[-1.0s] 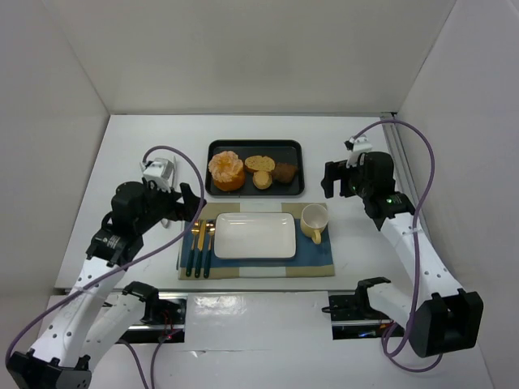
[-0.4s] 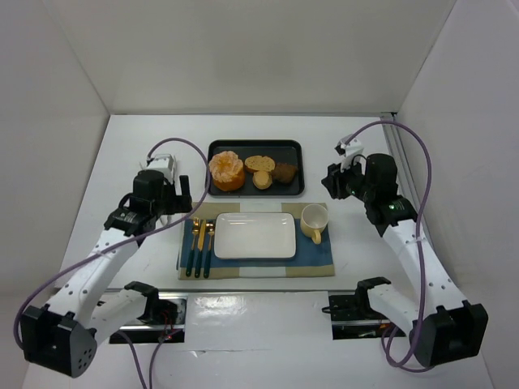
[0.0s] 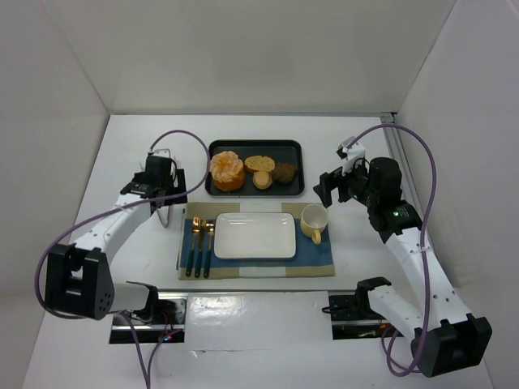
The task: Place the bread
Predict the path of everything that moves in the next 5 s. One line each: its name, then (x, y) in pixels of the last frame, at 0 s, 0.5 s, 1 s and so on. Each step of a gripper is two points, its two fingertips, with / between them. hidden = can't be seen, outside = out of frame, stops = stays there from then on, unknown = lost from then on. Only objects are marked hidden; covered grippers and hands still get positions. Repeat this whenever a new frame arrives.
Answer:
metal tongs: (161, 190) (161, 190) (162, 190) (164, 190) (182, 168) (217, 177) (224, 180) (218, 173) (220, 177) stops
left gripper: (182, 190)/(157, 193) (175, 197)/(148, 201) (176, 201)/(149, 206) (169, 202)/(158, 204) (186, 184)/(178, 187) (204, 181)/(207, 189) (210, 182)/(214, 191) (208, 176)/(212, 186) (210, 180)/(217, 189) (212, 188)/(223, 194) (209, 188)/(222, 195)

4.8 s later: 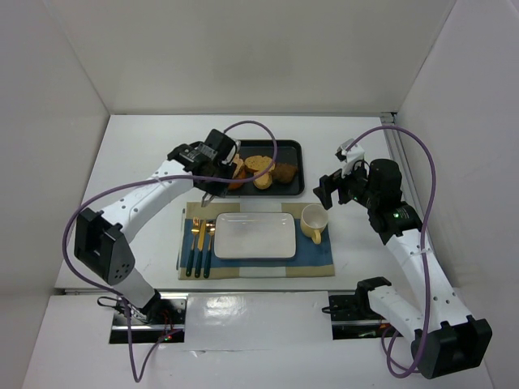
large round orange bread: (230, 171) (230, 171) (231, 169) (234, 165) (249, 205) (256, 226) (258, 232) stops
metal tongs: (220, 179) (223, 180) (219, 175) (218, 173) (224, 210) (232, 230) (235, 234) (222, 215) (188, 185) (157, 170) (160, 185)
left gripper: (208, 186)/(221, 194) (210, 191)/(224, 197) (207, 182)/(218, 188) (205, 180)/(213, 187) (210, 213)/(212, 223) (215, 229)/(215, 240) (218, 229)/(218, 246) (205, 215)/(208, 232) (171, 197)/(185, 206) (148, 186)/(165, 189) (149, 199)/(170, 199)

